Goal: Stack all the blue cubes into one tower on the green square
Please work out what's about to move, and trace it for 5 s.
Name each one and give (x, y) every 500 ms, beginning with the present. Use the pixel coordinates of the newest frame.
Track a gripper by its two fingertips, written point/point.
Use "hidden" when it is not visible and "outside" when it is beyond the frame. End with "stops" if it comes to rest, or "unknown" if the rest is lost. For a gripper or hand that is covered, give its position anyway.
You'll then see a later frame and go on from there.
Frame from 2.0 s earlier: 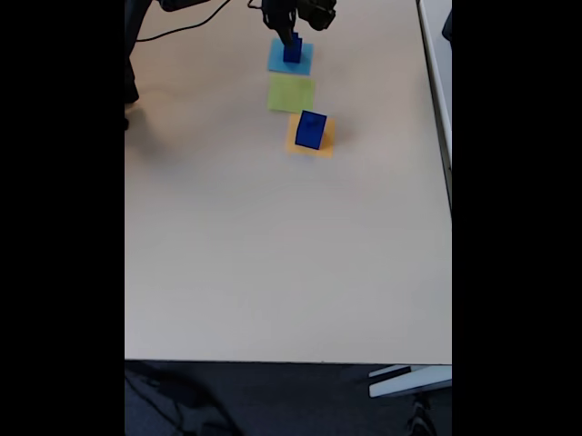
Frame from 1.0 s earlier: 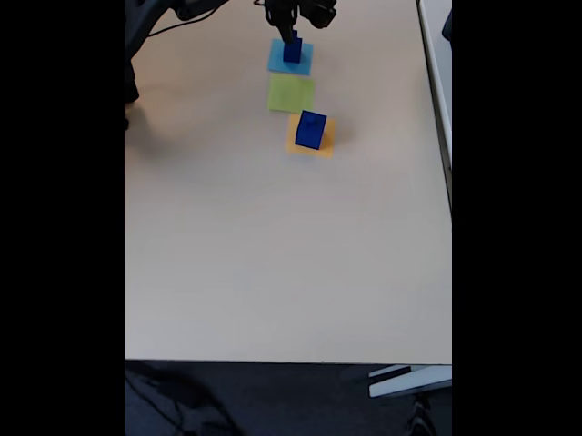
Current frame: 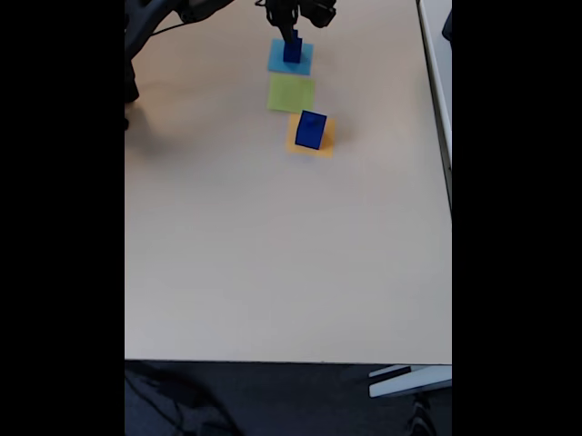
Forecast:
gripper: (293, 34)/(293, 40) (296, 35)/(295, 41) (296, 35)/(296, 41) (296, 35)/(296, 43) (295, 36)/(295, 44) (295, 36)/(295, 53) (296, 23)/(298, 41) (312, 14)/(317, 32) (326, 73)/(331, 90) (322, 94)/(325, 110) (314, 110)/(317, 125)

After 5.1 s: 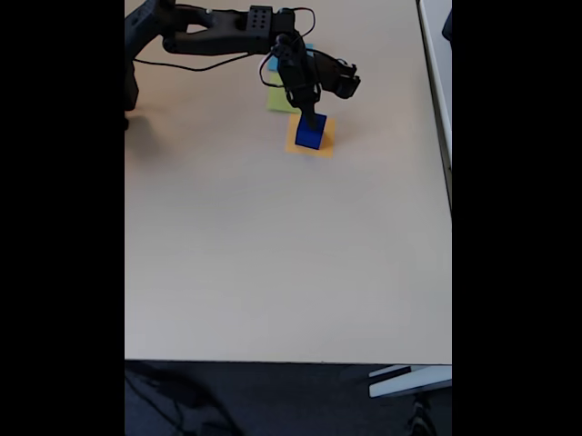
tiny blue cube: (311, 122) (311, 122) (311, 121) hidden hidden hidden hidden hidden (298, 22) (295, 30) (294, 33)
gripper: (312, 112)/(315, 126) (311, 115)/(313, 128) (310, 115)/(311, 117) (312, 109)/(313, 111) (320, 34)/(321, 36) outside (302, 4)/(302, 6) (303, 16)/(303, 18) (302, 20)/(303, 22) (300, 29)/(300, 31) (297, 32)/(298, 34)

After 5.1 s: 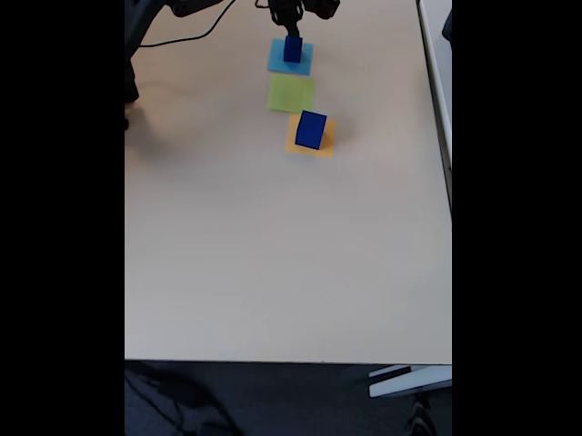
gripper: (297, 32)/(298, 34) (297, 32)/(298, 34) (296, 30)/(297, 32) (296, 31)/(297, 33) (297, 31)/(297, 36) (298, 6)/(302, 17) outside/(310, 13) (320, 55)/(322, 90) (320, 91)/(317, 126) (314, 106)/(310, 140) (313, 117)/(309, 151)

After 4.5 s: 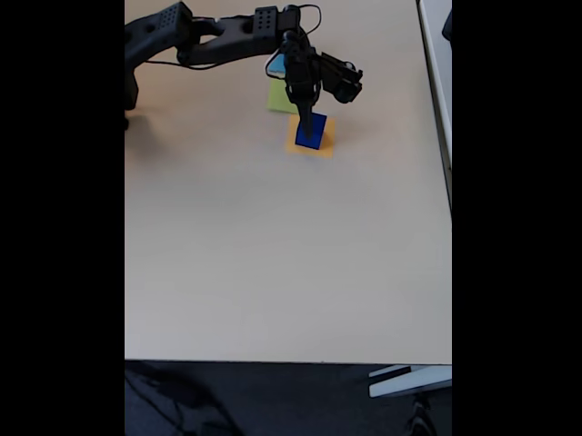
large blue cube: (311, 130) (311, 130) (311, 131) (304, 108) (301, 98) (298, 92) (296, 87) (294, 85) stops
gripper: (314, 106)/(310, 140) (313, 117)/(309, 151) (313, 124)/(312, 141) (304, 104)/(303, 121) (301, 79)/(300, 96) (294, 77)/(294, 93) (296, 81)/(296, 97) (293, 80)/(292, 96) (292, 79)/(291, 95) (292, 77)/(292, 94) (293, 74)/(293, 95)

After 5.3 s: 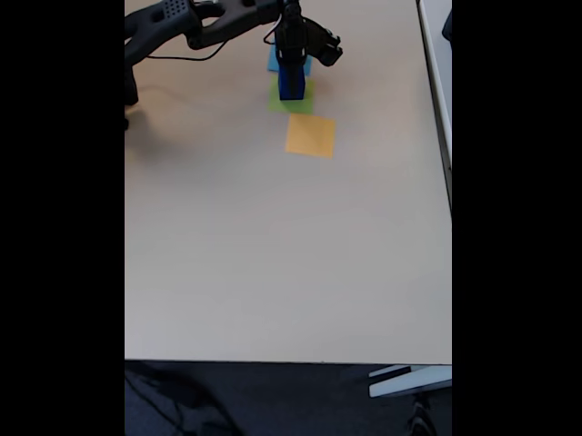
gripper: (293, 74)/(294, 96) (294, 76)/(295, 101) (296, 75)/(298, 100) (311, 13)/(320, 43) outside/(299, 20) outside/(309, 32) (309, 9)/(316, 38) outside/(309, 24) (296, 4)/(304, 30) (299, 9)/(308, 34) (300, 21)/(308, 45)

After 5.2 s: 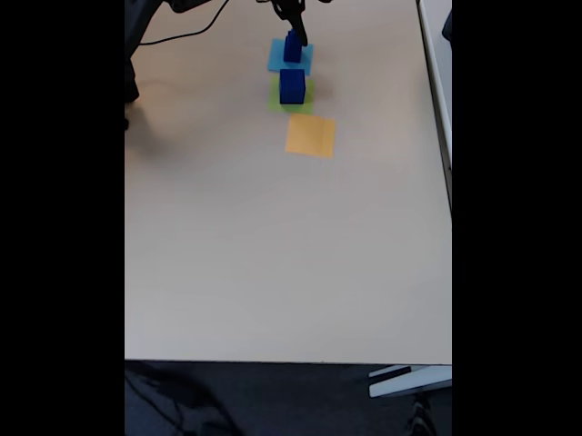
tiny blue cube: (294, 33) (294, 33) (294, 33) (294, 33) (294, 33) (294, 33) (294, 33) (294, 33) (298, 31) (303, 27) (307, 38)
gripper: (299, 22)/(307, 46) (297, 26)/(304, 49) (298, 28)/(306, 51) (298, 29)/(305, 49) (298, 30)/(303, 47) (298, 30)/(302, 42) (297, 30)/(299, 36) (297, 33)/(298, 35) (299, 29)/(299, 31) (307, 26)/(307, 28) (314, 26)/(314, 28)

